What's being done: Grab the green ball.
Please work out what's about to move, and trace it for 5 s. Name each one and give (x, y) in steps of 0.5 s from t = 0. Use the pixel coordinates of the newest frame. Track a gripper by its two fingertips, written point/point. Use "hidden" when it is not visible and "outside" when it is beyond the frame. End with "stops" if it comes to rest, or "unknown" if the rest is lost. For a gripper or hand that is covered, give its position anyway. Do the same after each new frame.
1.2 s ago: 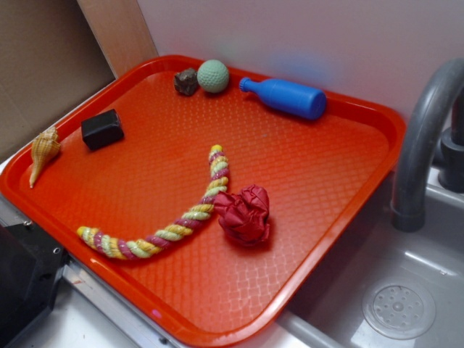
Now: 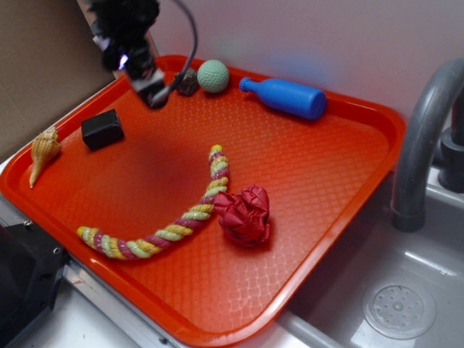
black robot gripper: (159, 104)/(131, 78) (182, 95)/(157, 69) (204, 88)/(179, 63) (216, 92)/(191, 67) (219, 96)/(196, 72) (219, 98)/(197, 73) (215, 96)/(193, 70) (221, 89)/(197, 63) (230, 87)/(204, 63) (235, 91)/(207, 68) (226, 96)/(202, 75)

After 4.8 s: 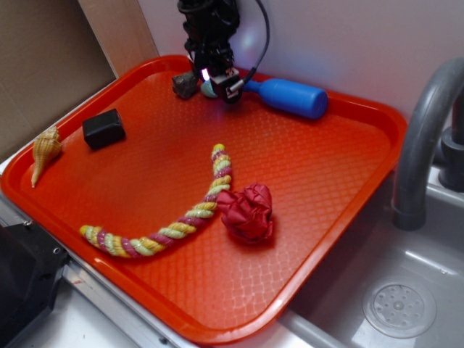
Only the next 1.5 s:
green golf ball: (215, 83) (203, 80) (190, 77) (177, 74)
black robot gripper: (232, 99)/(207, 77) (217, 91)/(193, 73) (202, 83)/(179, 70) (187, 76)/(165, 67)

